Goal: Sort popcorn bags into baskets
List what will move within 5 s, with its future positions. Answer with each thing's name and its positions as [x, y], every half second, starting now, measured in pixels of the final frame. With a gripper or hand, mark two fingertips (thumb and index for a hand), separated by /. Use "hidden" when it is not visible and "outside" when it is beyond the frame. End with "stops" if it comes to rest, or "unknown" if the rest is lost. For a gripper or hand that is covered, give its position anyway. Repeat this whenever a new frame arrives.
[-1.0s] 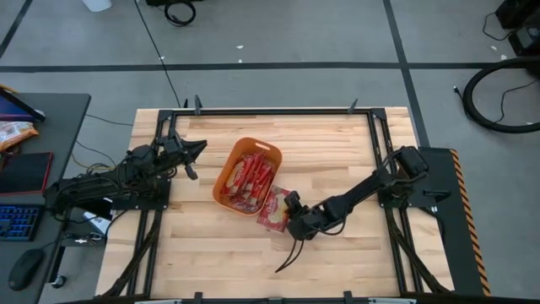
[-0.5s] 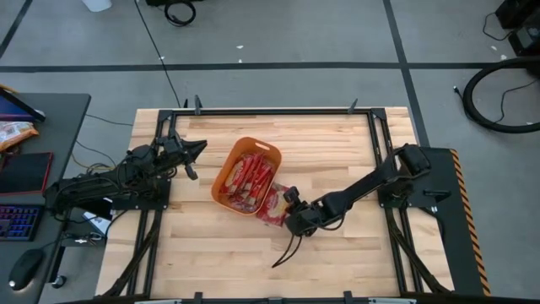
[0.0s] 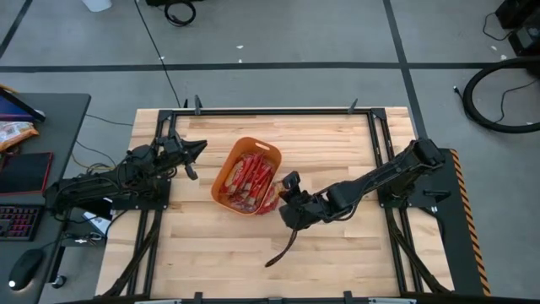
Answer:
red popcorn bag: [271, 197] [258, 182] [246, 168] [242, 167] stops
robot's left gripper: [207, 141]/[208, 142] [207, 141]/[208, 142] [207, 140]/[208, 142] [206, 144]/[207, 146] [200, 147]/[200, 149] [200, 148]/[201, 150] [199, 149]/[200, 151] [202, 155]/[202, 157] [205, 166]/[205, 168] [213, 175]/[213, 177] [215, 177]/[215, 178]
robot's right gripper: [280, 194]/[280, 194] [265, 176]/[265, 176] [250, 165]/[250, 165] [261, 156]/[261, 150] [294, 159]/[295, 154] [317, 155]/[319, 151] [326, 160]/[327, 155] [334, 153]/[335, 149] stops

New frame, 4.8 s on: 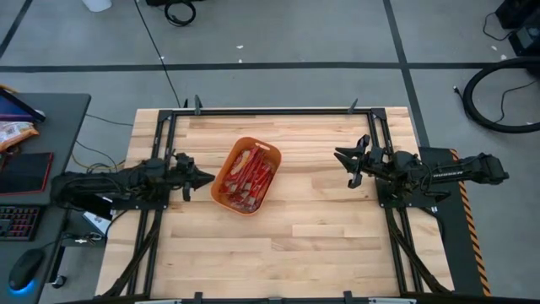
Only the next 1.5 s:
human hand: outside outside [2, 291]/[15, 270] [4, 281]/[22, 258]

